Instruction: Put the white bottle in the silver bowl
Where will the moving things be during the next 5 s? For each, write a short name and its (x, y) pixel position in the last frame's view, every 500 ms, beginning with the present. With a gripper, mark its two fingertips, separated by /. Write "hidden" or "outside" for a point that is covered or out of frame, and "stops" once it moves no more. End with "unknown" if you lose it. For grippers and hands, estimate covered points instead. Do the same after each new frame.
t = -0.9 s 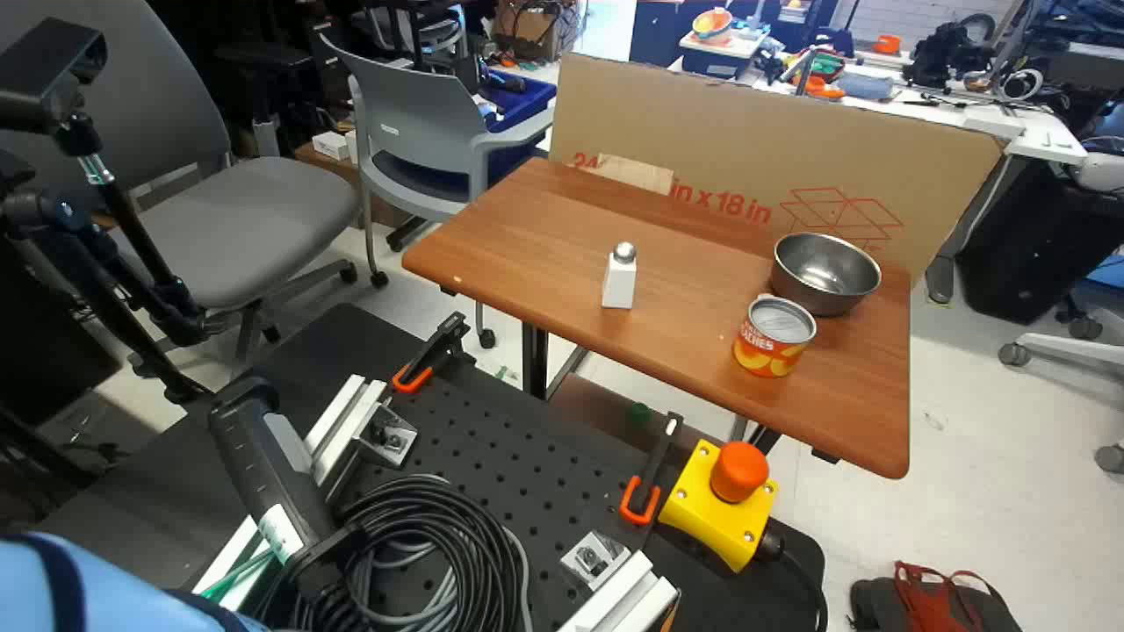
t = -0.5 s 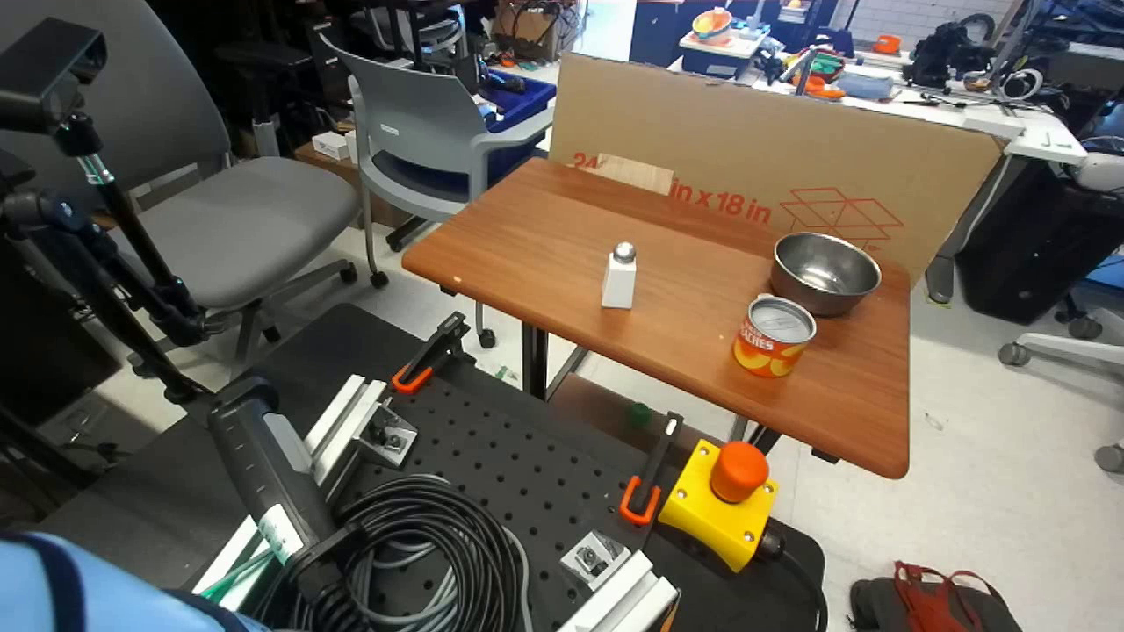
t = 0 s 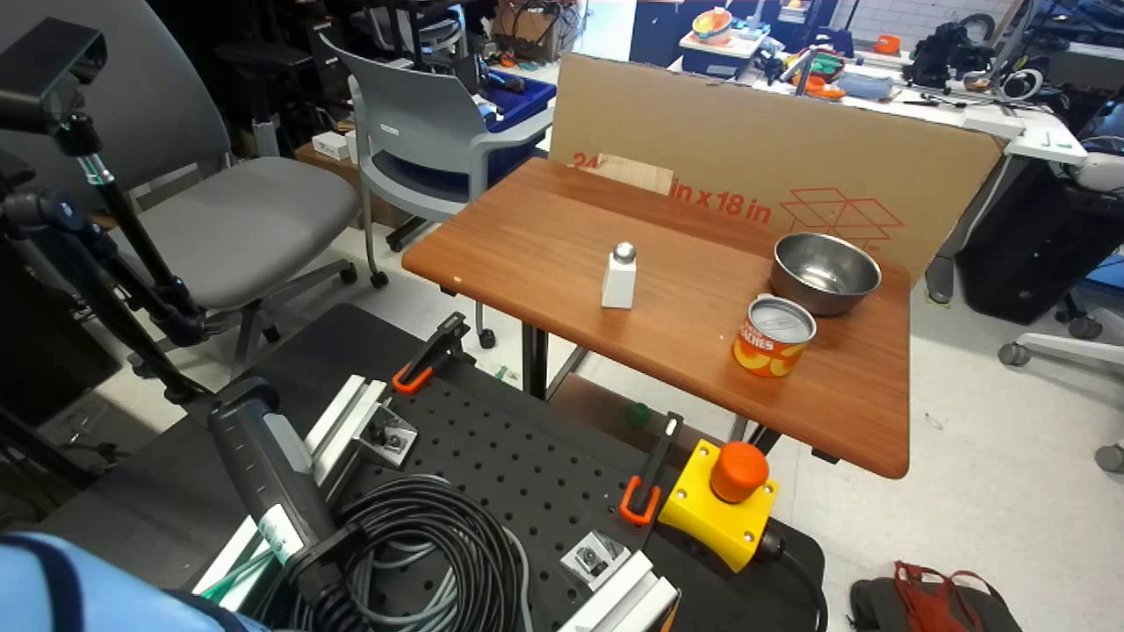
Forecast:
white bottle with silver cap: (620, 277) (620, 277) (620, 277) (620, 277) (620, 277) (628, 265) (669, 205) (761, 180) (808, 205) (825, 236) (822, 257)
gripper: outside (624, 86)/(543, 61) (661, 189)/(586, 172) (656, 235)/(583, 222) (653, 259)/(585, 248) (639, 275)/(610, 270) (681, 208)/(655, 202) (785, 179)/(756, 169) (827, 218)/(798, 206) (846, 245)/(818, 233) (836, 259)/(810, 248)

